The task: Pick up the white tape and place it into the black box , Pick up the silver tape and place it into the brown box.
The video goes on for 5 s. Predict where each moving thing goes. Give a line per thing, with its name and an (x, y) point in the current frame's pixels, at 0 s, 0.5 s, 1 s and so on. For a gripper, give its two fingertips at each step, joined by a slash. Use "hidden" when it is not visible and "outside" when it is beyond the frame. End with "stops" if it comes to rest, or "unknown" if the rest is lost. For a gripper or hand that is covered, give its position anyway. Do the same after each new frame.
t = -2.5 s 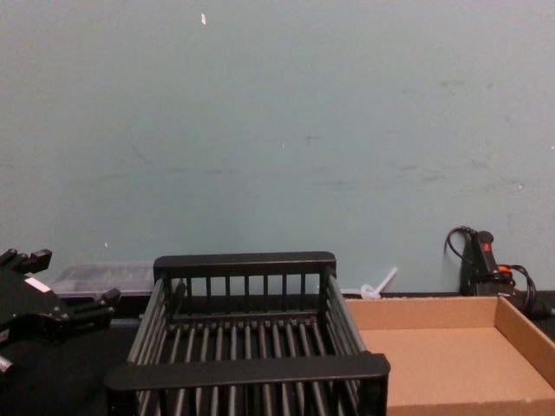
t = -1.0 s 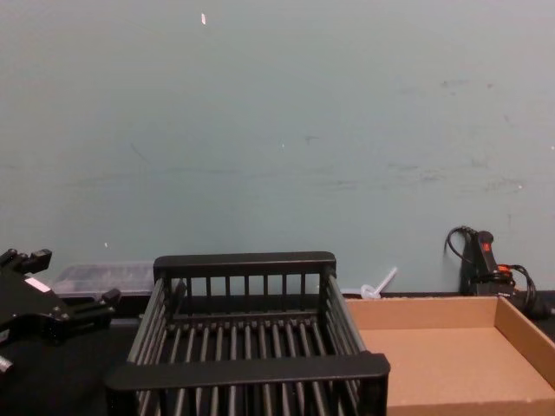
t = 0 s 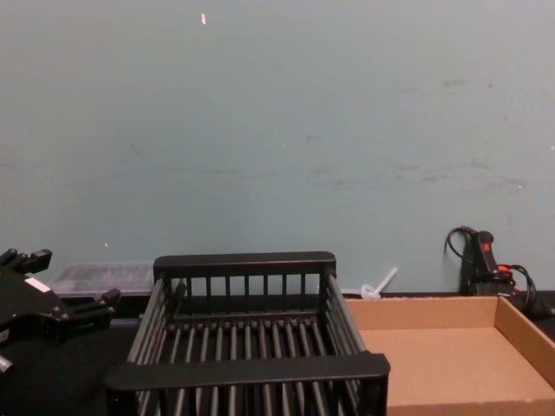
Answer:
white tape roll: hidden hidden hidden hidden (450, 309) (389, 292) (345, 288) (315, 290) (308, 319) (297, 371) (286, 385)
right gripper: outside outside outside outside (468, 283)/(476, 274) (410, 267)/(419, 259) (366, 263)/(376, 255) (336, 264)/(346, 256) (329, 265)/(344, 253) (320, 269)/(353, 249) (318, 273)/(367, 245)

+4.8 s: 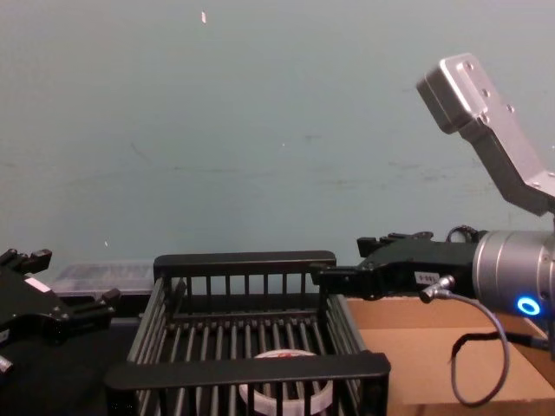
right gripper: (313, 273)/(360, 246) (324, 272)/(377, 242) (347, 274)/(404, 243) (420, 327)/(474, 282) (489, 383)/(553, 334) outside outside outside outside outside outside

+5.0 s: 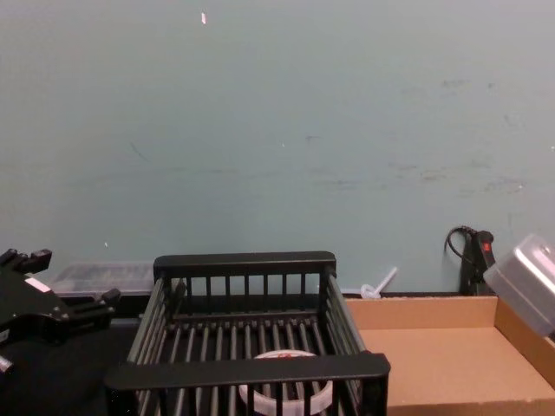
silver tape roll: hidden hidden hidden hidden hidden (464, 379) (484, 342) (485, 356) (487, 369) (488, 377) (488, 377)
right gripper: outside outside outside outside outside (465, 360)/(481, 347) (483, 317)/(503, 306) (478, 316)/(508, 301) (472, 315)/(514, 297) (476, 307)/(526, 284) (488, 294)/(543, 263)

